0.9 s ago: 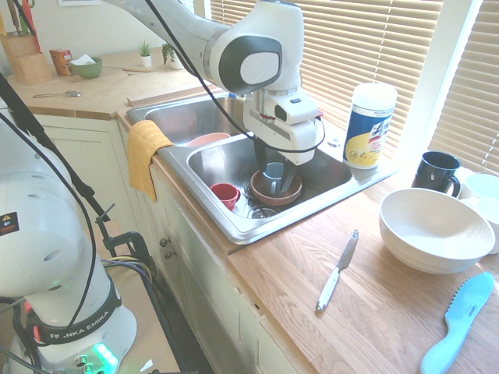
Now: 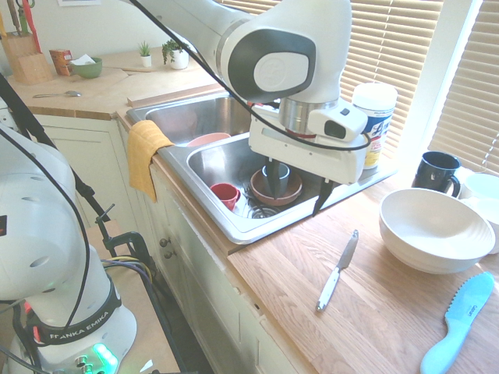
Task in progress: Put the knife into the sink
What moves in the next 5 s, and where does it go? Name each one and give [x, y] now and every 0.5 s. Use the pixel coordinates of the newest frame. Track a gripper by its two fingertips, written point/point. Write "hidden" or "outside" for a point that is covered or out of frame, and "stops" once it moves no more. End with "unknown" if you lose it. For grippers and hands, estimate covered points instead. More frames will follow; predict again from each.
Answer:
silver table knife: [339, 269] [339, 269] [339, 269] [339, 269] [338, 267] [337, 266] [322, 232] [311, 203] [301, 184] [289, 194] [282, 200]
gripper: [319, 221]/[282, 204] [335, 279]/[297, 256] [344, 298]/[307, 273] [343, 297]/[312, 276] [335, 292]/[321, 283] [330, 289]/[327, 287] [312, 253]/[310, 251] [299, 201]/[297, 199] [283, 191]/[281, 190] [264, 198]/[263, 197] [271, 210]/[270, 209]

